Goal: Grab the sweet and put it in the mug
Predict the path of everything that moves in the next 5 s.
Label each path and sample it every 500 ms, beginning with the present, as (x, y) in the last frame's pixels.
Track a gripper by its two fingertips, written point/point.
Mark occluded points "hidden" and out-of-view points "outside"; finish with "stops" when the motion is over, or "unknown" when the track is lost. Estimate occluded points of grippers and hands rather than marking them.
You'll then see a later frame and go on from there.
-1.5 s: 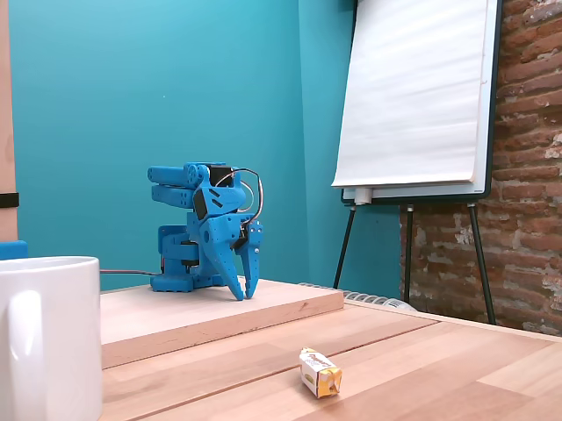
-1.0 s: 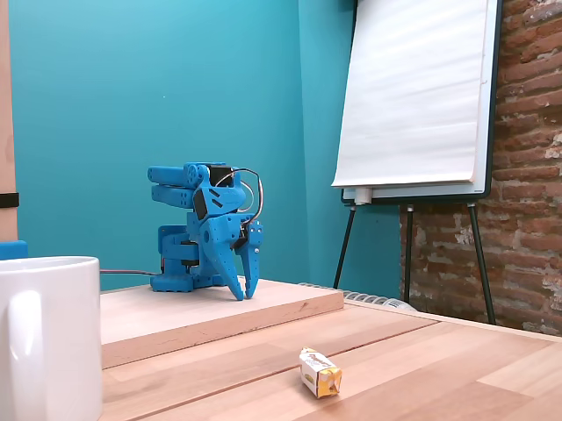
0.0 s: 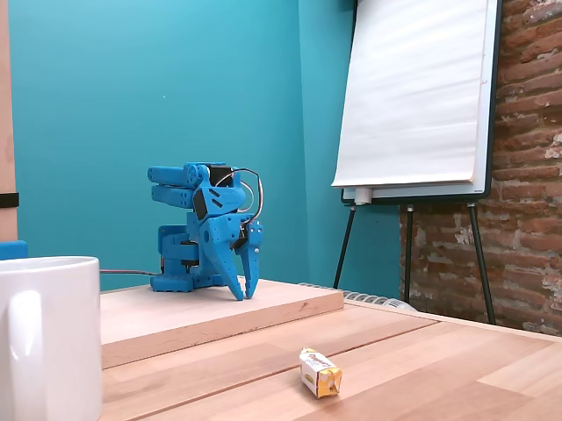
blue robot gripper: (241, 300)/(249, 298) (248, 281)/(257, 278) (255, 261)/(265, 259) (267, 267)/(278, 264) (278, 272)/(292, 268) (290, 295)/(304, 290) (246, 308)/(283, 302) (261, 308)/(314, 302) (296, 340)/(346, 333) (273, 350)/(327, 343) (283, 369)/(338, 361)

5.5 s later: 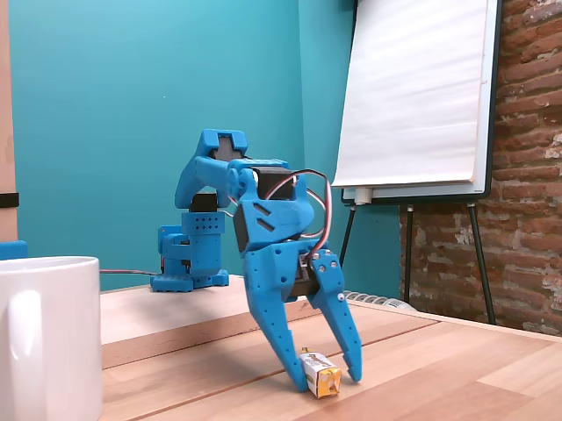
white and yellow wrapped sweet: (321, 373) (321, 373) (301, 278) (172, 98) (81, 168) (36, 211) hidden hidden hidden hidden hidden
blue robot gripper: (304, 390)/(357, 381) (305, 391)/(343, 382) (287, 298)/(317, 289) (159, 122)/(195, 112) (67, 182)/(97, 179) (29, 223)/(52, 223) (33, 238)/(77, 234) (66, 253)/(115, 247) (140, 266)/(174, 261) (214, 280)/(233, 276) (246, 289)/(258, 286)

